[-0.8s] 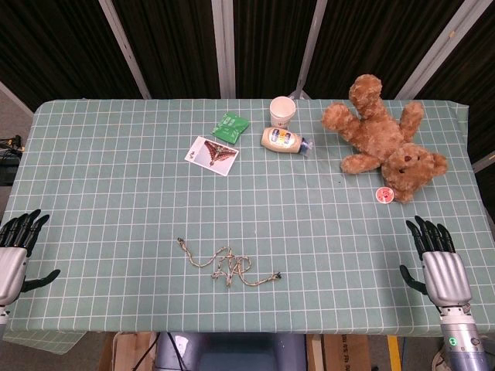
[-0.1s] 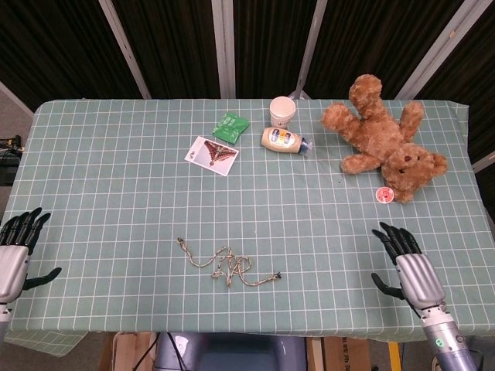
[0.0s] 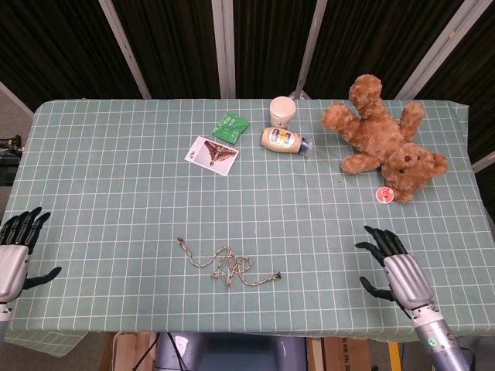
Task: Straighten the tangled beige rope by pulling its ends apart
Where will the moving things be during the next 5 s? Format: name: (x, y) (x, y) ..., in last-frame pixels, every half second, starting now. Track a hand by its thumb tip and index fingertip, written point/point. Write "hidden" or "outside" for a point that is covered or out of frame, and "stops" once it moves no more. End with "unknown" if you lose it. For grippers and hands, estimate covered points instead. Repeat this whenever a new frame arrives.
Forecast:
left robot hand: (61, 267)/(50, 213) (61, 264)/(50, 210) (61, 262)/(50, 207) (62, 262)/(51, 207) (64, 261)/(53, 207) (65, 262)/(54, 207) (65, 262)/(54, 207) (65, 262)/(55, 207) (66, 262)/(55, 207) (85, 259)/(84, 215) (135, 257)/(142, 229)
right robot hand: (361, 277)/(356, 245) (316, 286)/(311, 263) (278, 291)/(274, 277) (270, 287)/(267, 274) (265, 287)/(261, 275) (263, 287)/(261, 278) (261, 286)/(260, 278) (261, 286)/(261, 280) (263, 285)/(264, 281) (267, 284)/(268, 280) (272, 282)/(272, 278)

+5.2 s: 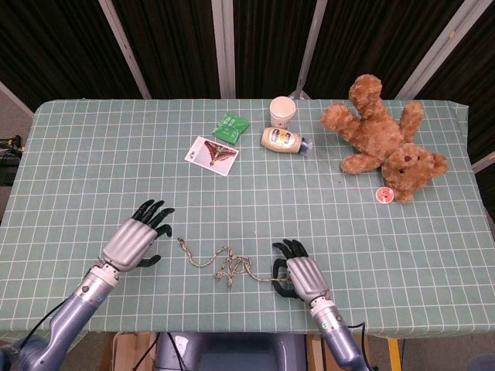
beige rope: (231, 265) (236, 266) (240, 266) (243, 266) (246, 266) (250, 265) (256, 255) (248, 234) (251, 237) stops
left robot hand: (160, 257)/(169, 235) (181, 265)/(188, 252) (192, 266)/(197, 258) (197, 265)/(200, 260) (200, 266)/(202, 263) (201, 260)/(203, 257) (183, 237)/(184, 234) (132, 225)/(132, 221) (117, 232)/(117, 228) (114, 238)/(114, 234) (120, 243)/(120, 240)
right robot hand: (274, 281)/(275, 277) (280, 279)/(282, 275) (285, 278)/(287, 274) (288, 276)/(289, 272) (290, 275)/(292, 271) (295, 272)/(297, 268) (313, 256)/(315, 252) (352, 240)/(353, 237) (372, 240)/(374, 236) (379, 237)/(381, 233) (379, 239)/(381, 236)

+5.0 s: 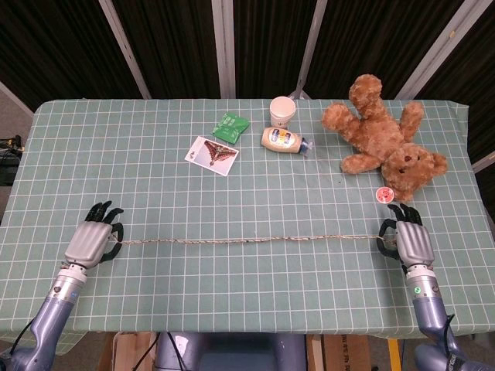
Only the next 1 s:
left robot hand: (120, 243)/(120, 240) (118, 255)/(125, 228) (97, 260)/(94, 209)
right robot hand: (379, 239)/(381, 236) (380, 241)/(385, 206) (394, 243)/(405, 201)

